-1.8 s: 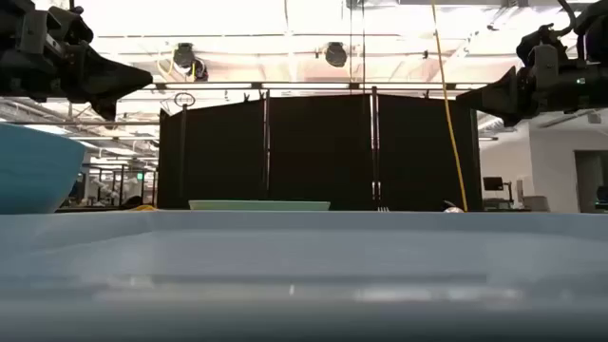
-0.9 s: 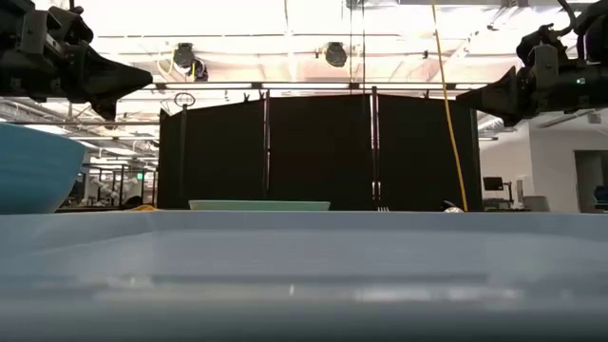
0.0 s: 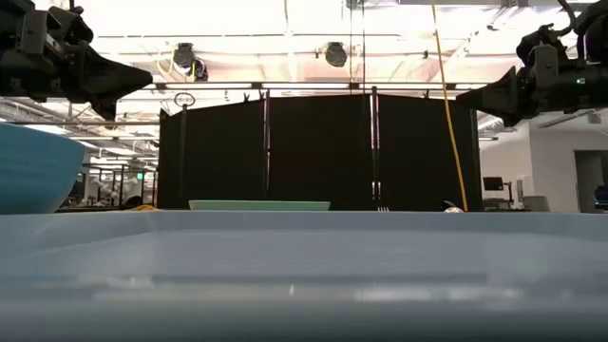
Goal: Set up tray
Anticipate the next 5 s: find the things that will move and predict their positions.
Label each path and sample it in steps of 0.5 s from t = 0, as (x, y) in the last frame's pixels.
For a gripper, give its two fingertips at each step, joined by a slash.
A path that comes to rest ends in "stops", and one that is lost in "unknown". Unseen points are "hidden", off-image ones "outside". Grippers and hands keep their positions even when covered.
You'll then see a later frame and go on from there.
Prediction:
robot's left gripper: (152, 78)/(150, 76) (152, 78)/(150, 76) (152, 78)/(150, 76) (153, 77)/(151, 75) (153, 77)/(151, 75) (154, 74)/(152, 71) (154, 87)/(152, 83) (155, 100)/(154, 97) (159, 109)/(158, 107) stops
robot's right gripper: (454, 116)/(454, 116) (454, 115)/(454, 115) (453, 107)/(453, 107) (454, 92)/(454, 92) (448, 109)/(448, 109) (443, 113)/(443, 113) (417, 102)/(413, 108) (364, 119)/(361, 119) (326, 136)/(324, 129) (302, 174)/(298, 164) (292, 193)/(287, 184)

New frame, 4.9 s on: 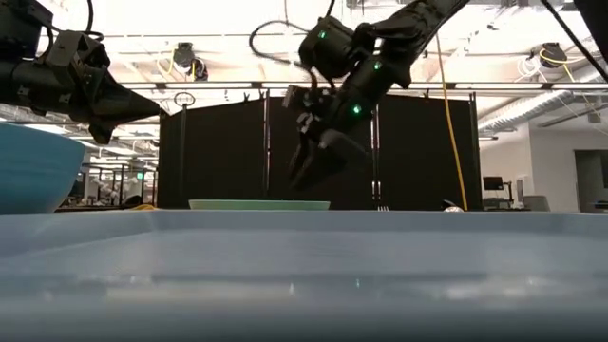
green plate: (259, 210) (259, 210) (263, 210) (269, 209) (275, 208) (281, 207) (286, 185) (290, 156) (296, 147) (301, 146) (306, 141)
robot's right gripper: (293, 190)/(288, 180) (291, 199)/(287, 189) (291, 211)/(287, 201) (291, 222)/(289, 213) (289, 216)/(288, 214) (290, 211)/(290, 211) (286, 187)/(286, 187) (294, 153)/(294, 153) (304, 149)/(304, 149) (309, 148)/(309, 148) (320, 144)/(320, 144)

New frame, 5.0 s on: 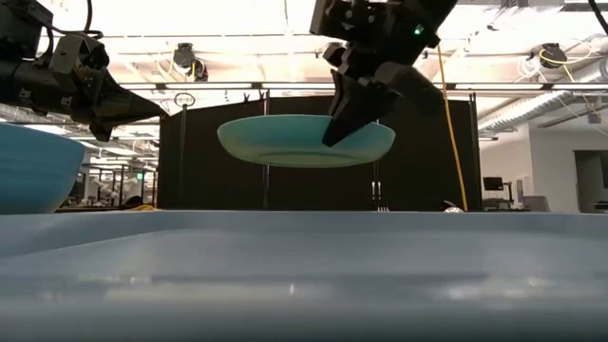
green plate: (306, 141) (316, 136) (328, 132) (346, 129) (364, 140) (379, 159) (383, 180) (398, 208) (412, 219) stops
robot's right gripper: (320, 144)/(320, 144) (334, 137)/(334, 137) (356, 129)/(356, 129) (390, 124)/(390, 124) (435, 149)/(435, 149) (478, 150)/(478, 150) (504, 232)/(503, 232) (560, 252)/(560, 252) outside outside outside

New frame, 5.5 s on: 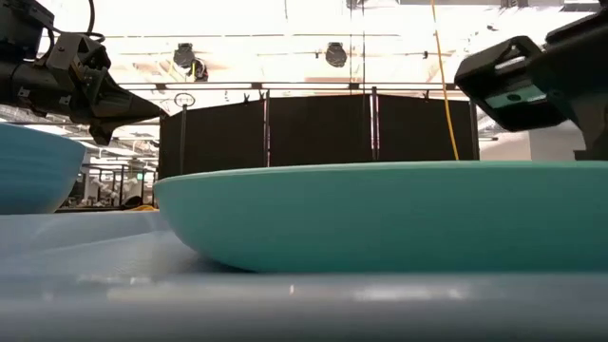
robot's right gripper: outside/(596, 266) outside/(510, 143) (404, 78)/(365, 88) outside/(253, 10) outside/(207, 0) outside (101, 45)/(101, 36) (49, 70)/(49, 63) (30, 99)/(30, 90) (14, 149)/(16, 130) (5, 141)/(7, 125)

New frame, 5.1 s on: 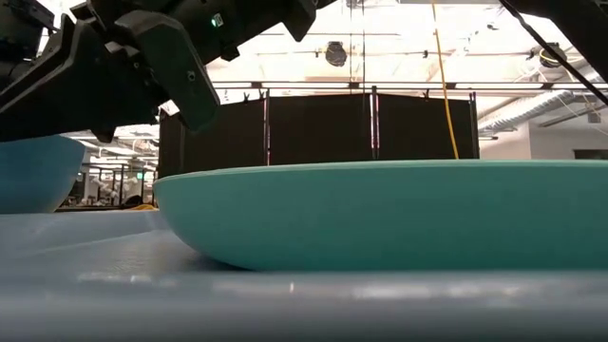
blue ribbed bowl: (9, 171) (16, 168) (40, 155) (99, 137) (159, 120) (217, 102) (277, 88) (354, 87) (370, 108) (386, 129) (389, 135)
robot's right gripper: outside/(2, 121) outside outside (43, 113)/(43, 113) (168, 86)/(168, 86) (220, 79)/(220, 79) (277, 61)/(277, 61) (358, 56)/(358, 56) (395, 59)/(395, 59) (403, 118)/(403, 118) (421, 143)/(421, 143)

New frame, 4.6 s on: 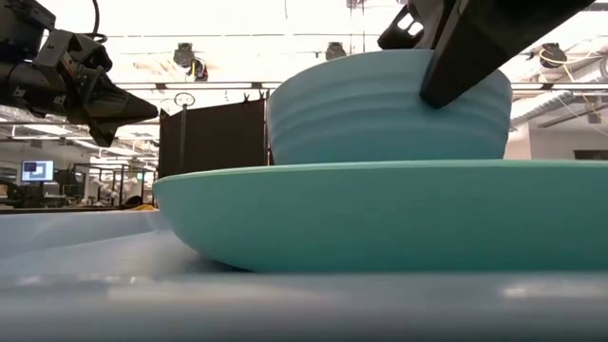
green plate: (410, 219) (401, 217) (395, 216) stops
blue ribbed bowl: (389, 133) (388, 136) (383, 138) (376, 138) (373, 138) stops
robot's right gripper: (409, 116)/(409, 116) (427, 153)/(425, 154) (438, 144)/(410, 156) (437, 134)/(404, 150) (400, 65)/(374, 90) outside/(360, 36) outside outside (487, 44)/(493, 47) (596, 48)/(603, 54) outside

